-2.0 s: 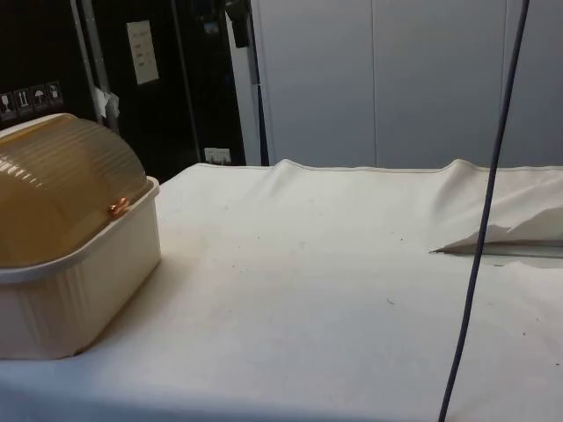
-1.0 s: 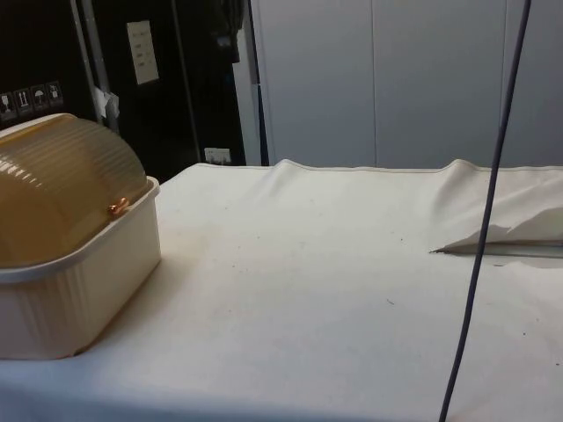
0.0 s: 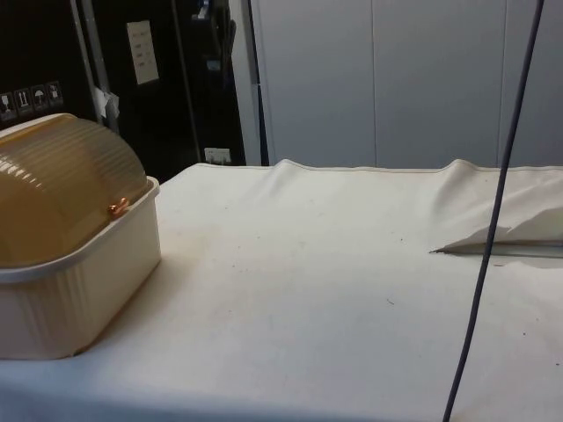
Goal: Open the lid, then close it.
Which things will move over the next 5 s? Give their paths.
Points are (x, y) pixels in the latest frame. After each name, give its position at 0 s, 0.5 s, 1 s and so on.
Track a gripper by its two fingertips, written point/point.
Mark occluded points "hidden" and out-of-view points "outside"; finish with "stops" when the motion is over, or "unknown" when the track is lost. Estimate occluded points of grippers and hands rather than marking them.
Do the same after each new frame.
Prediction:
black robot gripper: (213, 71)/(219, 89) (211, 91)/(216, 108) (208, 111)/(212, 127) (202, 133)/(206, 148) (195, 156)/(198, 165) (186, 174)/(189, 179) (166, 193)/(169, 196) (150, 204)/(154, 206) (137, 210)/(141, 211) (124, 214)/(128, 215) (114, 211)/(119, 212)

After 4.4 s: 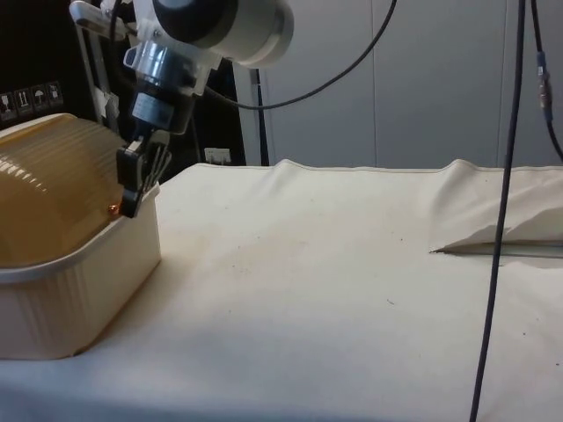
translucent amber lid: (63, 188) (60, 186) (56, 183) (52, 179) (47, 168) (42, 156) (41, 152) stops
black robot gripper: (126, 215)/(130, 215) (116, 212)/(120, 213) (106, 209)/(111, 210) (95, 201)/(99, 203) (77, 173)/(82, 174) (47, 154)/(52, 157) (15, 135)/(20, 138) (2, 108)/(3, 112) (0, 94)/(0, 99) (0, 94)/(0, 99) (0, 105)/(4, 109)

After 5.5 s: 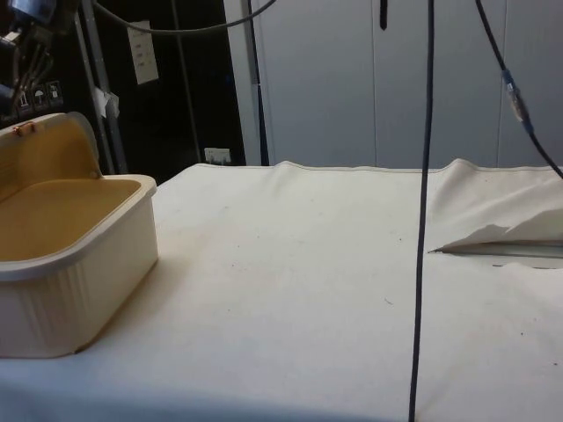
translucent amber lid: (42, 151) (42, 151) (43, 152) (44, 152) (46, 156) (52, 170) (62, 187) stops
black robot gripper: (1, 111)/(6, 113) (0, 119)/(2, 121) (5, 127)/(9, 129) (10, 136)/(16, 137) (29, 146)/(35, 147) (64, 166)/(70, 168) (97, 183)/(102, 184) (122, 186)/(128, 187) (144, 196)/(150, 196) (156, 199)/(161, 199) (165, 199)/(170, 199)

